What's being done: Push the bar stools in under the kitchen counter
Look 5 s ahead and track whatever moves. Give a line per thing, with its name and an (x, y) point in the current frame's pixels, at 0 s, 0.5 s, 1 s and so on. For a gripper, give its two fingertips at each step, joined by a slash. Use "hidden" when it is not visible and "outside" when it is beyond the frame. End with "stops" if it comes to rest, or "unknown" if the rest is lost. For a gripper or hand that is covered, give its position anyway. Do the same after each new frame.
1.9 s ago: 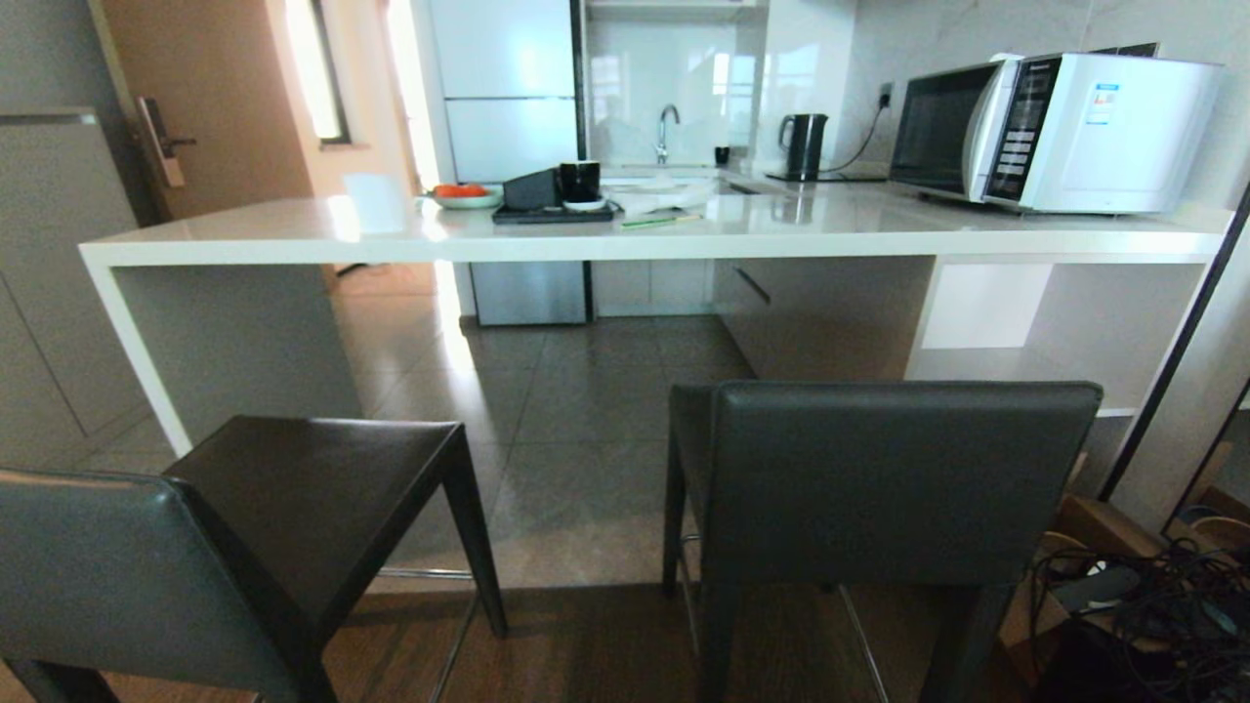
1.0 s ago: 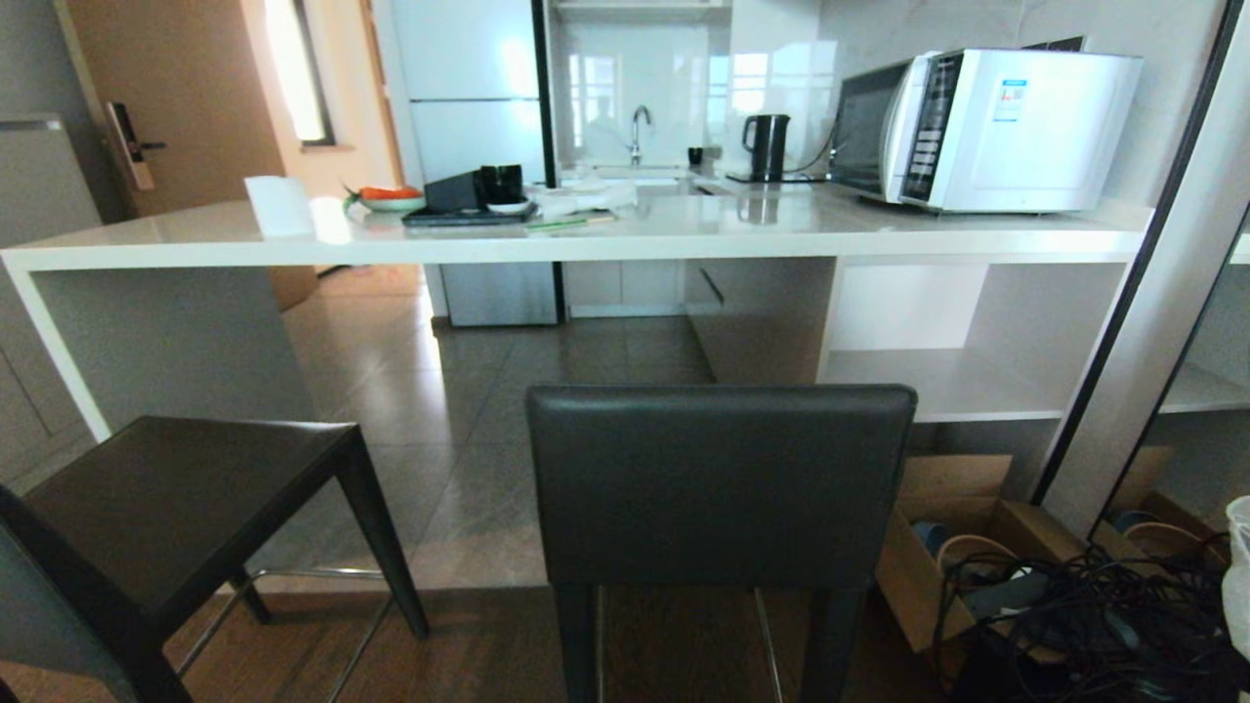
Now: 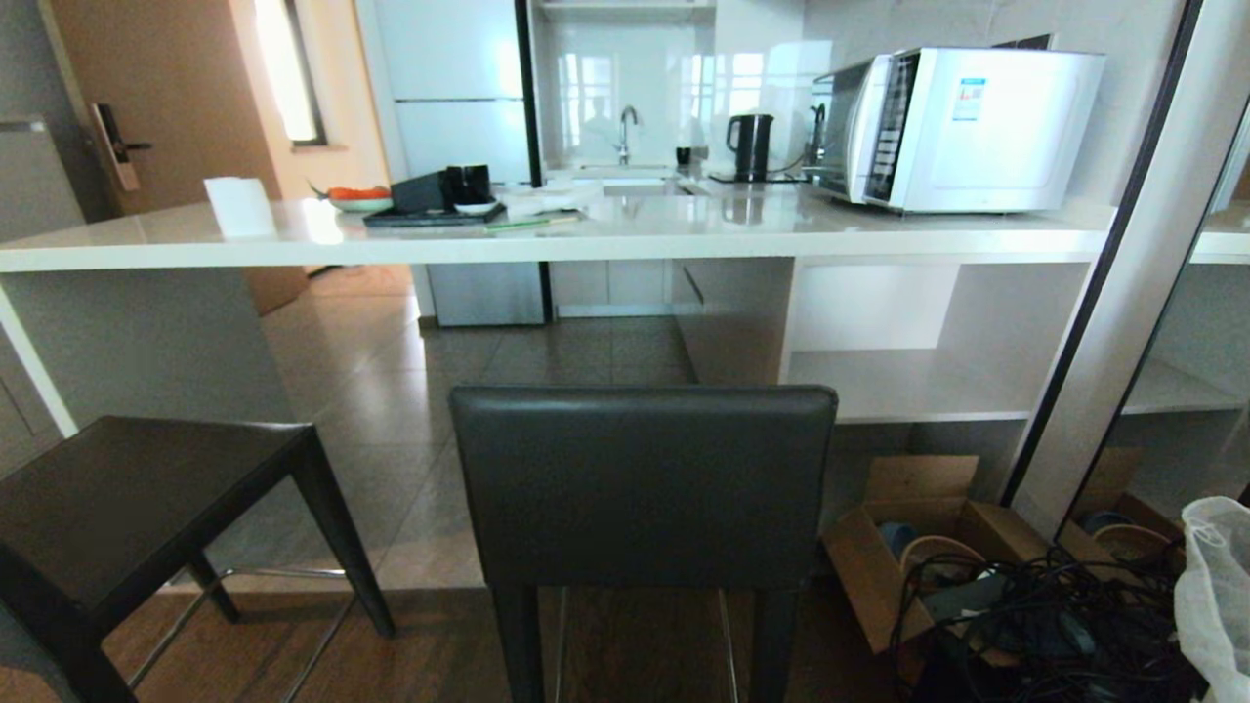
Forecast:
dark leather bar stool: (643, 535) (643, 535) (643, 535) (643, 535) (643, 535) (643, 535) (643, 535) (643, 530) (627, 524) (635, 517) (621, 513)
robot's left gripper: outside outside (211, 433)/(214, 434) (384, 402)/(387, 402) (445, 442)/(448, 442) (438, 440)/(441, 441) (454, 423)/(457, 424) (485, 433)/(488, 434) (487, 448)/(489, 448) (499, 421)/(502, 422) (491, 413)/(493, 414)
robot's right gripper: outside outside (1120, 432)/(1123, 432) (931, 402)/(934, 401) (854, 423)/(856, 423) (837, 411)/(839, 411) (826, 415)/(829, 414) (792, 394)/(795, 394) (753, 383)/(756, 383) stops

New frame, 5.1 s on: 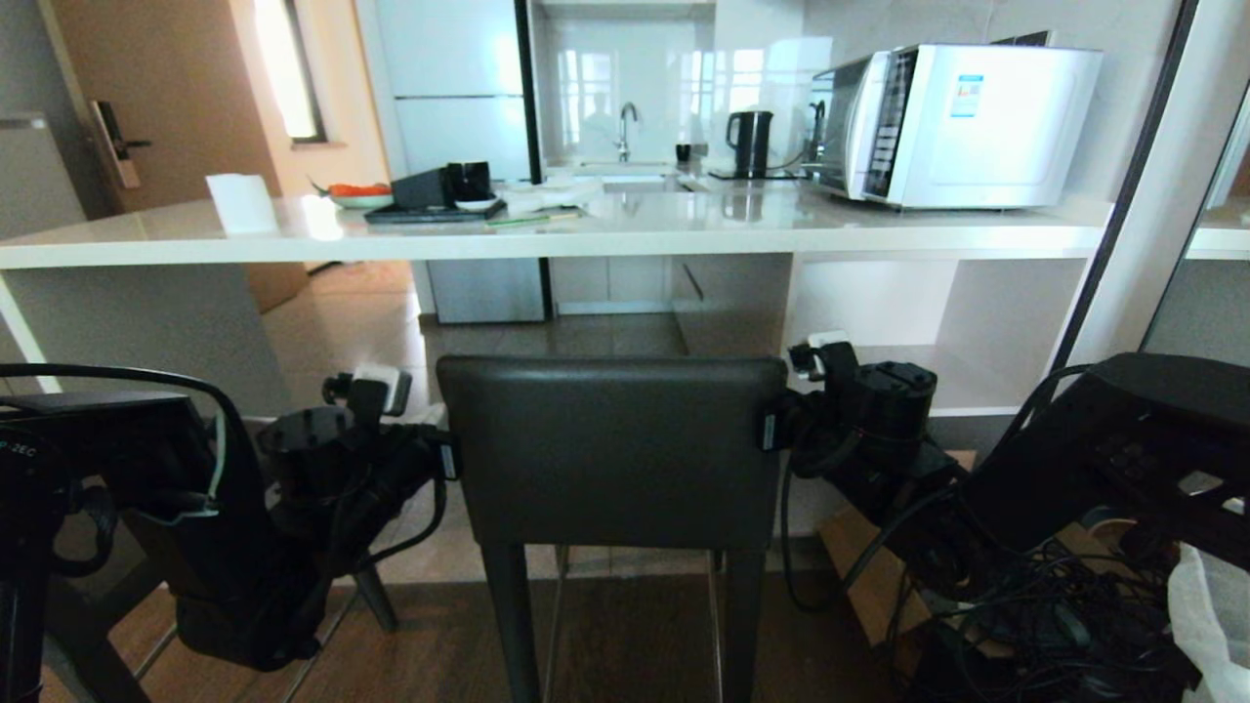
dark leather bar stool: (141, 566) (141, 566) (141, 566) (141, 566) (141, 566) (141, 566) (139, 568) (126, 583) (107, 609) (88, 634) (75, 651)

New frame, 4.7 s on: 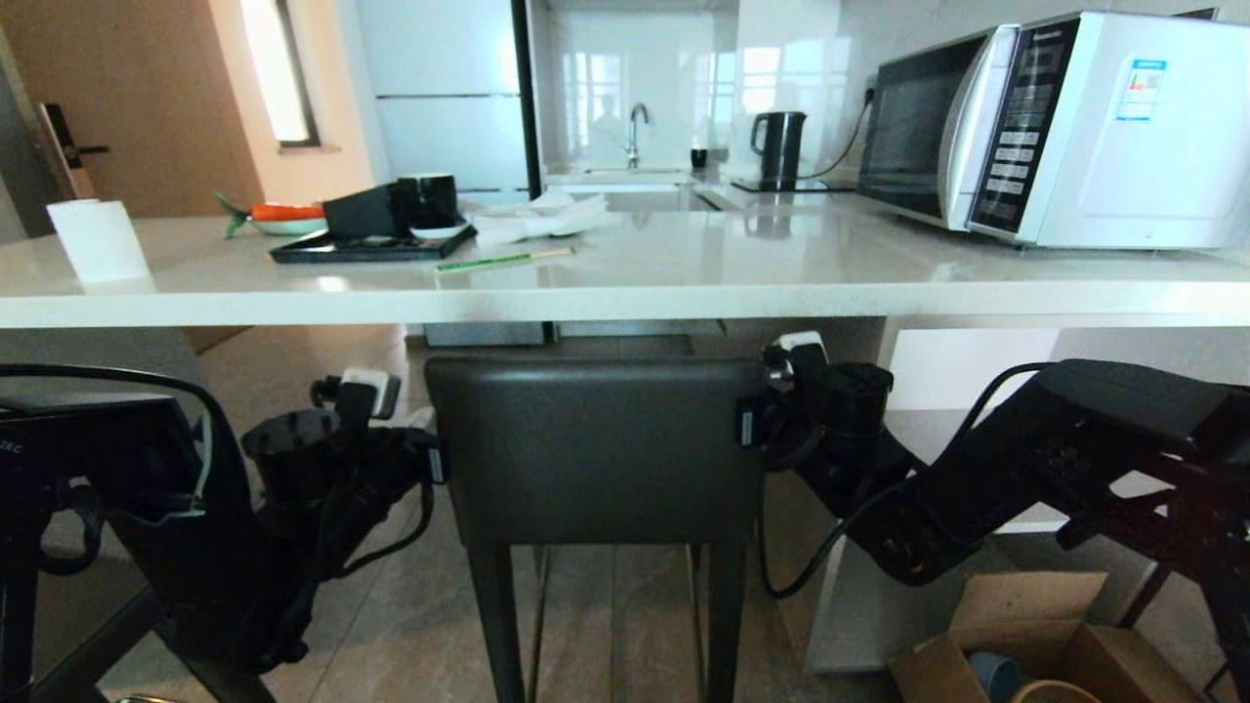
robot's left gripper: (467, 417)/(470, 418) (467, 421)/(470, 421) (468, 422)/(470, 422) (482, 427)/(485, 428) (484, 425)/(486, 425) (445, 432)/(447, 433) (417, 432)/(420, 433) (303, 439)/(307, 440) (62, 408)/(68, 408) outside outside
robot's right gripper: (728, 381)/(730, 381) (729, 384)/(731, 383) (739, 385)/(741, 384) (757, 383)/(759, 383) (763, 381)/(765, 380) (806, 375)/(809, 375) (873, 388)/(876, 388) (1000, 396)/(1003, 396) outside outside outside

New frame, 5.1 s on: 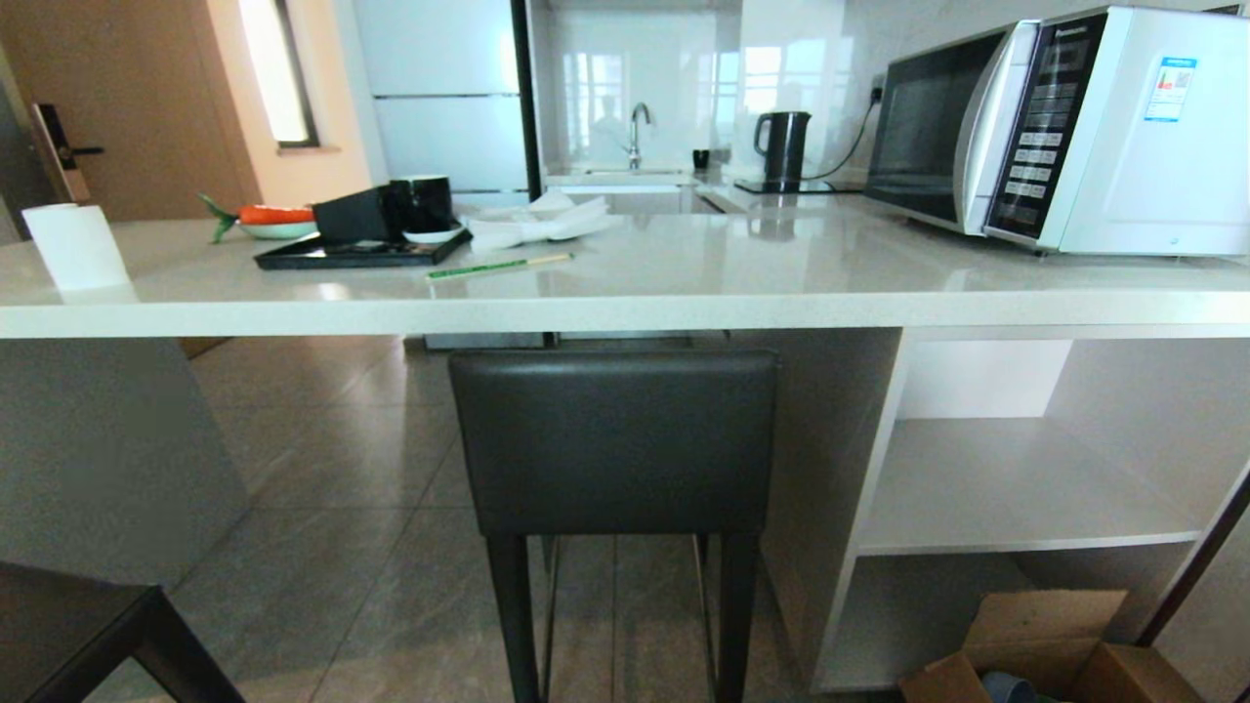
dark leather bar stool: (615, 504) (615, 504) (615, 504) (615, 504) (615, 504) (615, 500) (615, 477) (615, 443) (613, 417) (615, 406) (634, 406)
dark leather bar stool: (70, 656) (70, 656) (70, 656) (70, 656) (70, 656) (74, 651) (93, 623) (115, 594) (131, 576) (139, 568) (153, 571)

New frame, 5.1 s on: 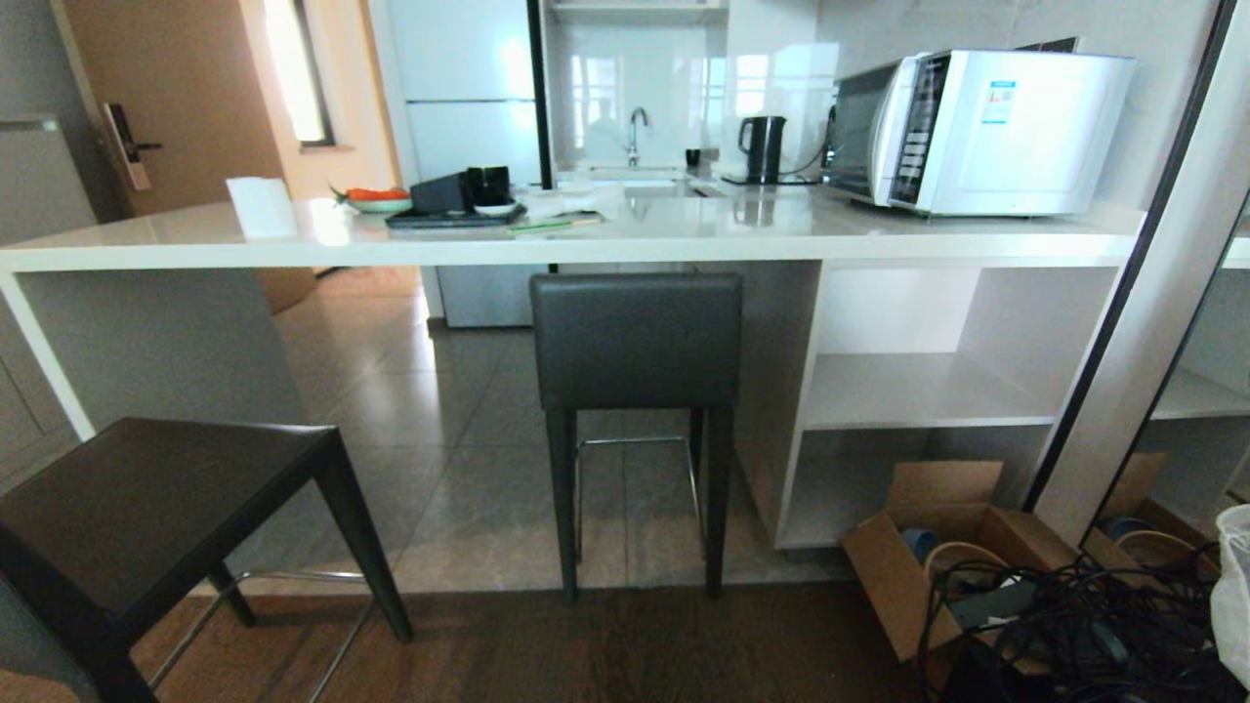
dark leather bar stool: (639, 406) (688, 406) (736, 406) (775, 404) (794, 402) (790, 396) (797, 391) (835, 391) (874, 390) (909, 388) (939, 387)
dark leather bar stool: (156, 572) (190, 577) (225, 581) (258, 584) (286, 581) (298, 568) (319, 558) (372, 558) (445, 556) (525, 554) (600, 553)

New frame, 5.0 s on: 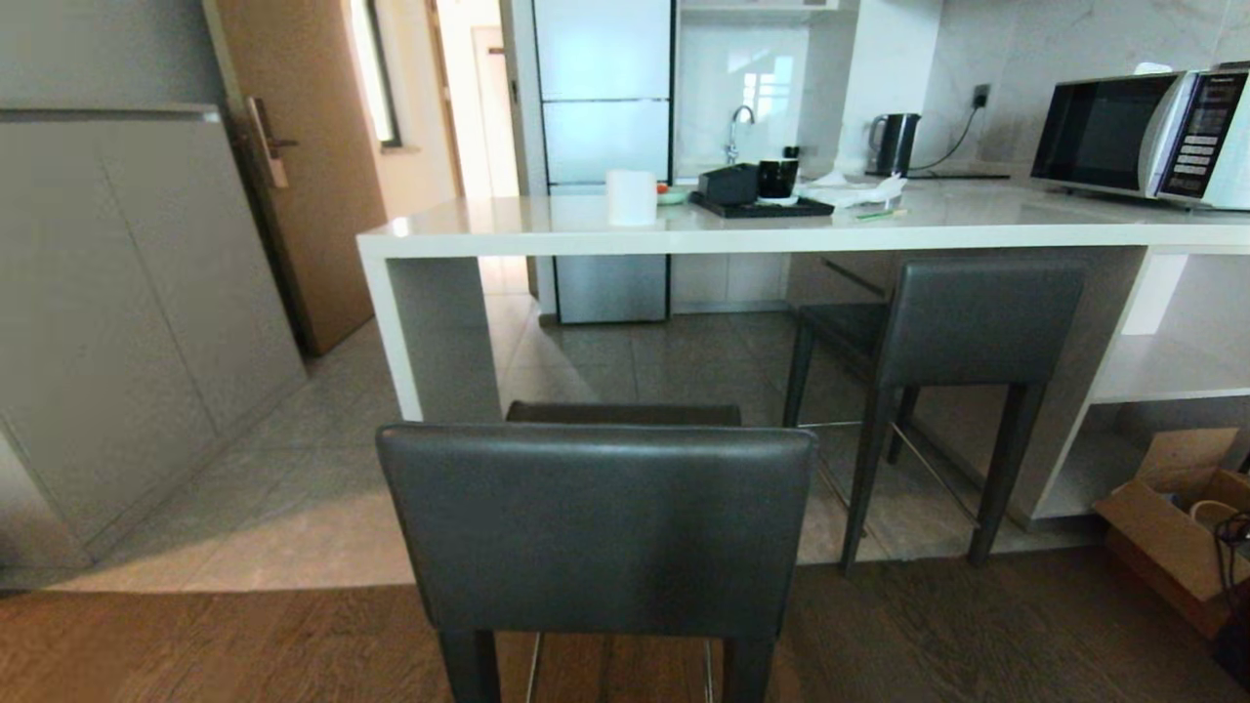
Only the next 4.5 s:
robot's left gripper: outside outside (146, 524)/(151, 525) (330, 454)/(333, 454) (374, 494)/(377, 494) (388, 479)/(390, 479) (409, 478)/(412, 478) (423, 466)/(425, 466) (424, 484)/(426, 485) (444, 502)/(447, 502)
robot's right gripper: outside outside outside (1097, 425)/(1101, 425) (935, 442)/(938, 442) (870, 440)/(873, 440) (813, 446)/(816, 446) (794, 433)/(797, 433) (763, 414)/(766, 413) (742, 403)/(745, 402)

